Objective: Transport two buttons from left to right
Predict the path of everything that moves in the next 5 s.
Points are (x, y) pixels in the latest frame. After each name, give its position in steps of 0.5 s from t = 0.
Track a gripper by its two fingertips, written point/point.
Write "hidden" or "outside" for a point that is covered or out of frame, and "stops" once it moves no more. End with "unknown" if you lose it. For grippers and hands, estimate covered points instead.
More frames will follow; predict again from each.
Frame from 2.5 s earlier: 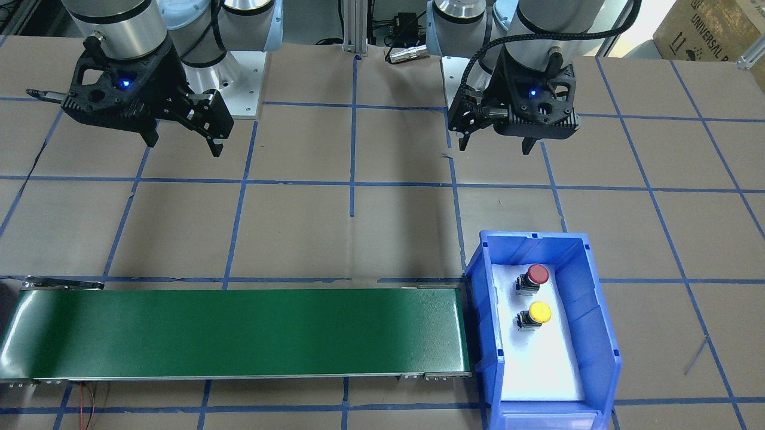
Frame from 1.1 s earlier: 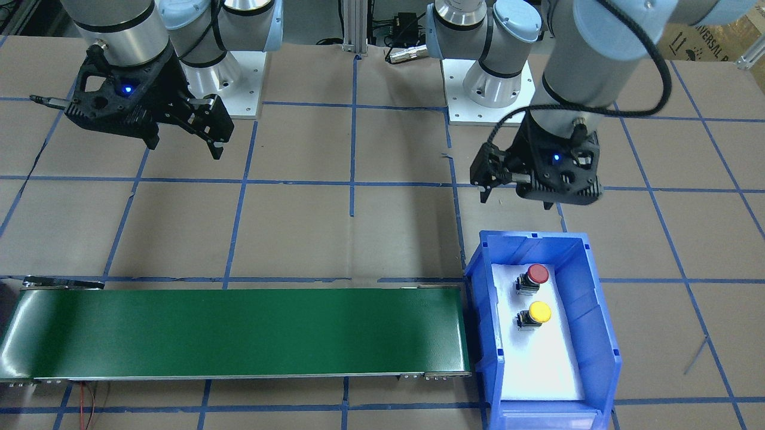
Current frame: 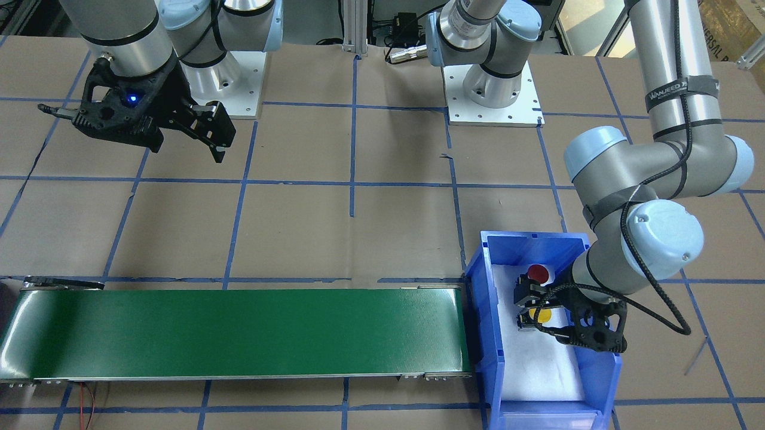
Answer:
yellow push button: (534, 315) (535, 316) (534, 313) (530, 305) (508, 304) (466, 312) (443, 315) (435, 315) (427, 314) (419, 315) (410, 315)
robot's left gripper: (570, 314)/(523, 307) (560, 314)/(520, 309) (552, 317)/(531, 314) (572, 304)/(548, 303) (511, 296)/(486, 296) (467, 310)/(444, 311) (459, 311)/(436, 311) (462, 307)/(423, 306) (524, 274)/(470, 271) (560, 249)/(511, 245) (563, 259)/(516, 254)

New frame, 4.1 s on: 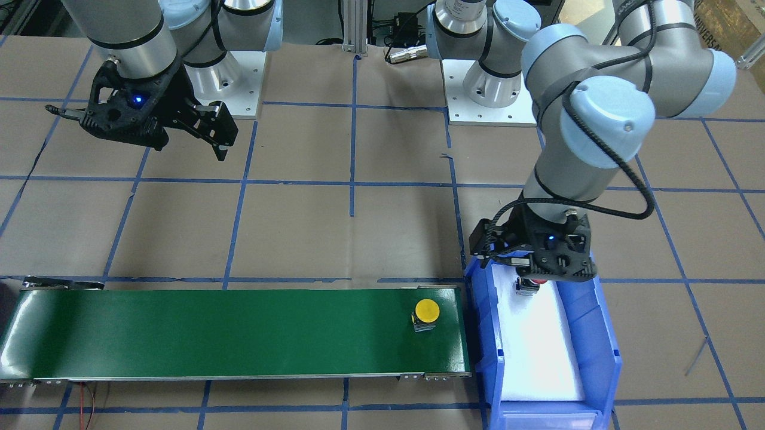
yellow push button: (426, 314) (417, 315) (409, 315) (401, 315) (393, 315) (385, 315) (377, 316) (368, 317) (360, 317) (353, 317) (345, 317)
red push button: (532, 279) (532, 279) (532, 279) (532, 279) (532, 279) (532, 279) (537, 279) (553, 277) (551, 265) (500, 290) (447, 315)
robot's left gripper: (539, 267)/(484, 264) (562, 249)/(513, 244) (561, 262)/(515, 257) (556, 270)/(511, 266) (551, 277)/(508, 272) (550, 278)/(511, 274) (543, 279)/(523, 277) (568, 275)/(548, 274) (564, 261)/(542, 261) (501, 287)/(479, 287) (455, 315)/(433, 315)

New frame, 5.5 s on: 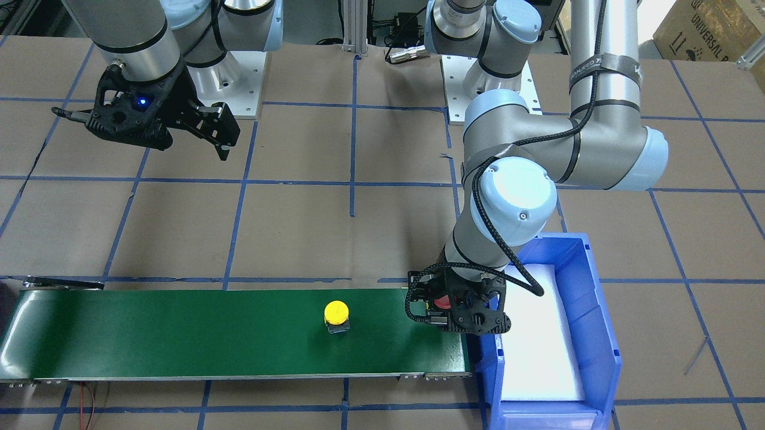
yellow push button: (337, 317) (329, 317) (321, 317) (313, 317) (305, 317) (296, 317) (287, 318) (281, 318) (272, 318) (263, 318) (255, 318)
red push button: (440, 306) (441, 306) (443, 309) (446, 312) (448, 315) (442, 314) (434, 313) (427, 313) (419, 313) (411, 313) (404, 313)
robot's left gripper: (451, 304)/(431, 304) (452, 304)/(432, 303) (463, 311)/(443, 310) (462, 309)/(442, 308) (463, 311)/(439, 310) (494, 303)/(441, 300) (551, 206)/(492, 205) (543, 158)/(487, 157) (519, 149)/(465, 146) (530, 132)/(472, 128) (570, 109)/(510, 105)

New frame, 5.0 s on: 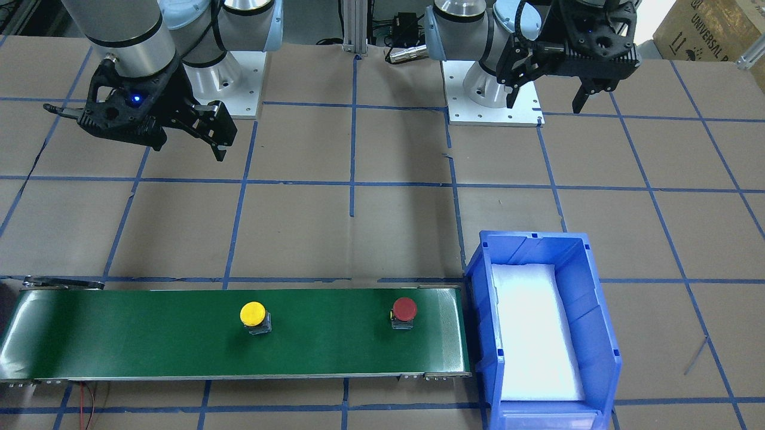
yellow push button: (255, 318) (247, 318) (240, 318) (232, 318) (223, 318) (215, 318) (207, 318) (199, 319) (192, 319) (184, 319) (178, 319)
red push button: (403, 313) (396, 313) (389, 314) (381, 314) (373, 314) (364, 314) (357, 314) (350, 314) (344, 314) (336, 314) (329, 314)
robot's left gripper: (570, 111)/(510, 107) (566, 120)/(508, 118) (565, 120)/(507, 119) (555, 127)/(498, 126) (544, 147)/(487, 148) (539, 152)/(483, 152) (536, 157)/(481, 155) stops
robot's right gripper: (221, 156)/(164, 147) (221, 156)/(163, 147) (221, 156)/(164, 147) (221, 156)/(164, 147) (222, 156)/(166, 147) (222, 156)/(165, 147) (222, 156)/(165, 147) (217, 158)/(160, 149) (142, 200)/(81, 192) (108, 278)/(48, 275) (123, 298)/(65, 300)

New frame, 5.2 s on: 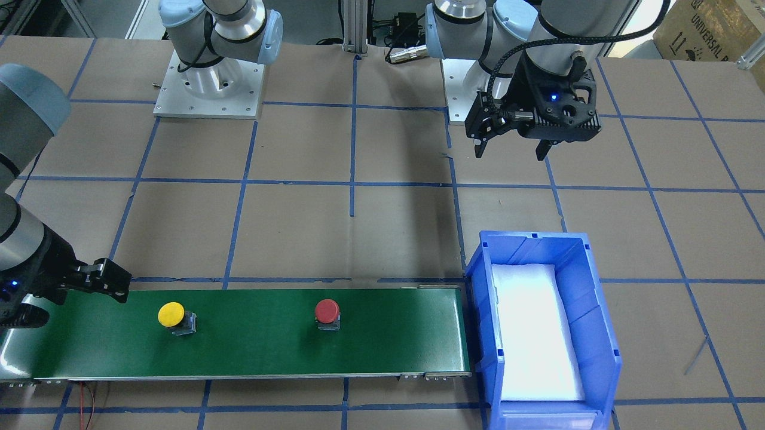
yellow push button: (176, 319) (167, 319) (159, 319) (151, 319) (143, 319) (130, 320) (66, 314) (13, 309) hidden hidden hidden
red push button: (327, 314) (319, 315) (311, 315) (302, 315) (295, 315) (289, 315) (280, 315) (272, 315) (265, 315) (258, 315) (251, 316)
robot's right gripper: (127, 298)/(69, 300) (138, 292)/(80, 295) (143, 300)/(85, 304) (159, 308)/(102, 314) (165, 313)/(109, 319) (160, 315)/(116, 319) (136, 320)/(113, 323) (1, 303)/outside outside outside outside

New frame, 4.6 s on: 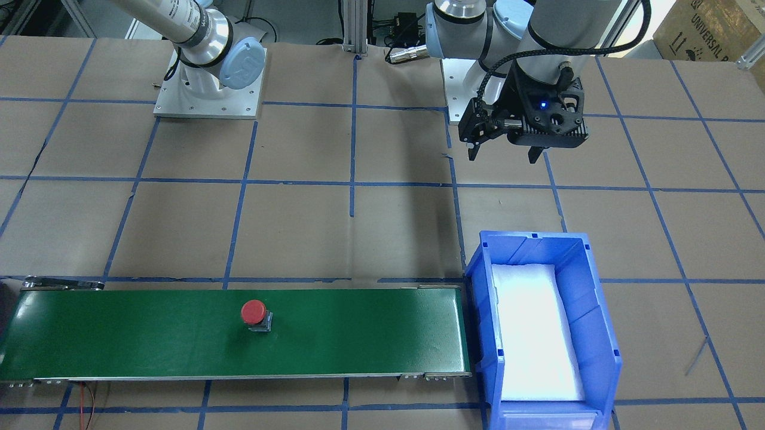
red push button: (256, 315) (249, 316) (243, 316) (234, 317) (224, 317) (217, 317) (208, 317) (200, 317) (194, 317) (188, 317) (176, 317)
robot's right gripper: outside outside outside outside outside (67, 264)/(4, 262) (146, 256)/(93, 260) (150, 259)/(98, 263) (147, 269)/(93, 272) (149, 286)/(92, 290) (153, 289)/(97, 292)

